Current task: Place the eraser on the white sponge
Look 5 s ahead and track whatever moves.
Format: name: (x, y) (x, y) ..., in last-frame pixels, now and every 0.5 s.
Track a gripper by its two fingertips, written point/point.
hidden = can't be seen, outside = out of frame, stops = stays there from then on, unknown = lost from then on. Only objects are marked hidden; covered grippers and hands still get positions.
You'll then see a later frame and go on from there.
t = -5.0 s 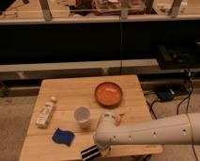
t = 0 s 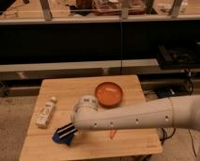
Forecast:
black eraser with white stripes: (67, 131) (67, 131) (67, 131) (66, 131) (66, 131) (66, 132) (66, 132) (66, 132) (65, 132) (65, 132) (62, 134)
robot's right gripper: (75, 122)/(74, 120) (76, 122)/(75, 120) (76, 121)/(75, 119) (76, 121)/(75, 119) (76, 120)/(75, 118) (76, 120)/(75, 118) (76, 120)/(75, 118) (77, 121)/(75, 118) (74, 122)/(73, 121) (73, 123)/(72, 122) (70, 124)/(69, 123)

